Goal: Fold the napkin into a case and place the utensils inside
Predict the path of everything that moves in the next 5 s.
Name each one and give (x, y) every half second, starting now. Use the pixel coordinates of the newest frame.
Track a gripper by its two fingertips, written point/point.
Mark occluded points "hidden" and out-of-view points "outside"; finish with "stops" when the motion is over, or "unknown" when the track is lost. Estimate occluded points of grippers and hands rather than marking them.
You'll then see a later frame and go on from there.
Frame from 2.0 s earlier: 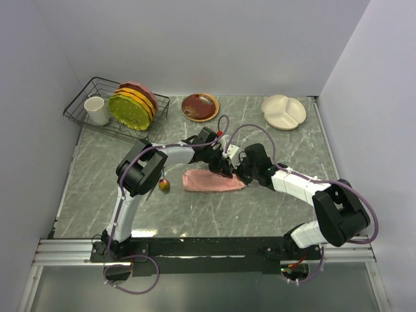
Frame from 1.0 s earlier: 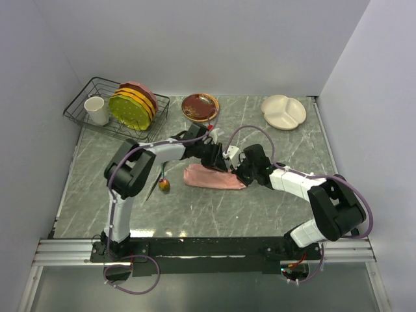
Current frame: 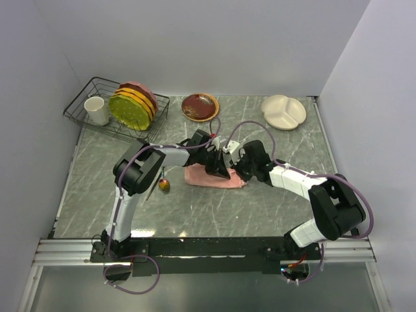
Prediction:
robot's left gripper: (230, 178)/(230, 178) (232, 175)/(232, 175) (230, 172)/(230, 172) (235, 171)/(235, 171) (236, 173)/(236, 173) (224, 168)/(226, 166) (196, 150)/(203, 150) (203, 157)/(209, 162) (207, 169)/(208, 170) (207, 175)/(207, 175) (207, 174)/(207, 174)
robot's right gripper: (237, 173)/(237, 173) (238, 175)/(238, 175) (239, 173)/(239, 173) (239, 170)/(239, 170) (239, 171)/(239, 171) (240, 171)/(240, 171) (241, 172)/(241, 172) (240, 172)/(240, 172) (240, 173)/(240, 173) (238, 173)/(239, 168) (237, 164)/(238, 162)

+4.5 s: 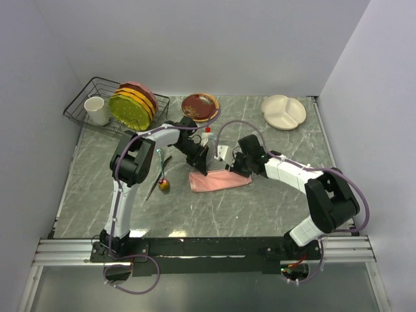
pink napkin: (219, 180) (219, 179) (220, 179) (220, 179) (220, 179) (220, 179) (220, 179) (220, 179) (220, 179) (223, 175) (226, 166)
robot's left gripper: (207, 175)/(207, 175) (207, 174)/(207, 174) (207, 173)/(207, 173) (206, 163)/(210, 168) (187, 126)/(194, 131) (178, 125)/(187, 131) (180, 126)/(188, 131) (181, 128)/(189, 133) (182, 128)/(190, 133) (181, 128)/(189, 133) (172, 124)/(181, 126)
robot's right gripper: (237, 172)/(239, 167) (238, 164)/(239, 162) (240, 175)/(241, 174) (244, 165)/(252, 158) (235, 155)/(237, 145) (228, 173)/(228, 164) (224, 173)/(224, 165) (223, 173)/(223, 167) (223, 174)/(223, 170) (225, 176)/(225, 176) (233, 152)/(233, 152)

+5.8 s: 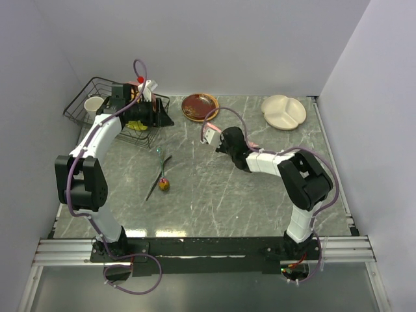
pink napkin: (232, 140) (225, 149) (218, 158) (217, 161) (217, 163) (217, 165) (216, 167) (216, 170) (216, 172) (216, 173) (220, 182)
robot's left gripper: (164, 122)/(173, 123) (159, 123)/(168, 124) (158, 128)/(167, 129) (186, 128)/(191, 131) (200, 152)/(202, 152) (195, 152)/(199, 153) (183, 158)/(187, 161) (192, 158)/(197, 161) (197, 151)/(202, 154) (205, 133)/(209, 136) (214, 152)/(217, 156)
robot's right gripper: (232, 140)/(232, 140) (226, 151)/(226, 151) (218, 172)/(221, 161) (234, 151)/(242, 141) (235, 176)/(241, 172) (233, 179)/(240, 175) (233, 158)/(243, 152) (233, 182)/(242, 178) (226, 200)/(231, 196) (237, 180)/(245, 175) (243, 176)/(252, 171)

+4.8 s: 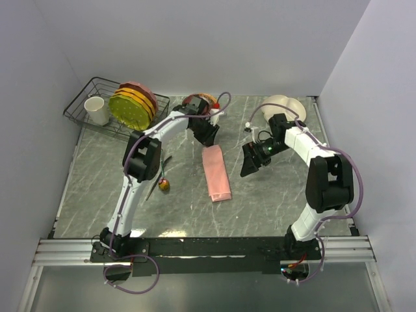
pink napkin: (216, 173) (224, 193) (226, 197) stops
robot's left gripper: (210, 144)/(213, 148) (220, 163)/(223, 167) (215, 150)/(220, 155) (146, 120)/(156, 124) (151, 160)/(157, 160) (155, 151)/(162, 150) (152, 153)/(161, 151) (155, 164)/(160, 163) (157, 166)/(162, 165) (162, 165)/(164, 164) (163, 159)/(163, 159)
robot's right gripper: (241, 175)/(250, 170) (244, 176)/(253, 171) (249, 174)/(259, 167) (258, 137)/(275, 124) (256, 147)/(273, 139) (258, 145)/(275, 138) (258, 146)/(275, 139) stops

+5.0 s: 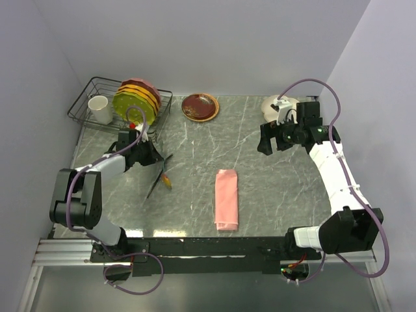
iridescent spoon: (164, 171) (183, 163) (199, 177) (202, 183) (202, 183) (202, 183) hidden (227, 143) (225, 145) (224, 150) (224, 154)
robot's left gripper: (163, 159)/(163, 159) (186, 151)/(186, 151) (205, 168)/(205, 168) (209, 176)/(209, 176) (209, 177)/(209, 177) (209, 177)/(209, 177) (201, 173)/(206, 171) (169, 140)/(176, 139) (197, 127)/(202, 131) (214, 127)/(218, 130) (223, 130)/(223, 130)
robot's right gripper: (259, 148)/(276, 141) (244, 157)/(254, 137) (215, 172)/(210, 160) (208, 180)/(201, 173) (205, 185)/(198, 180) (202, 187)/(199, 185) (200, 183)/(200, 183) (216, 147)/(216, 147) (223, 145)/(223, 145) (223, 151)/(223, 151) (224, 152)/(224, 152)

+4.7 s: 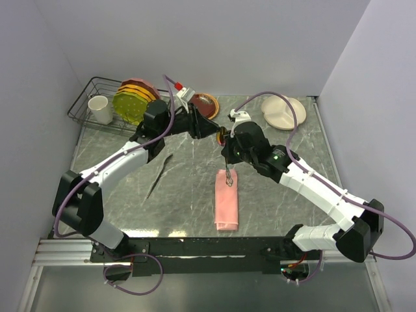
iridescent spoon: (225, 152) (224, 156) (217, 166) (218, 174) (218, 172) (218, 177) (219, 180) (219, 183) (219, 186) stops
robot's left gripper: (218, 126)/(221, 129) (222, 132)/(222, 132) (212, 148)/(212, 148) (216, 153)/(216, 153) (216, 151)/(216, 151) (217, 159)/(217, 159) (219, 163)/(219, 163) (219, 167)/(219, 167) (220, 169)/(220, 169) (219, 172)/(219, 172) (221, 173)/(221, 173)
robot's right gripper: (223, 151)/(223, 151) (217, 154)/(229, 151) (232, 159)/(243, 157) (236, 165)/(243, 165) (236, 165)/(244, 165) (236, 166)/(244, 167) (235, 166)/(243, 167) (235, 167)/(242, 168) (234, 168)/(241, 169) (230, 171)/(236, 172) (230, 172)/(234, 173)

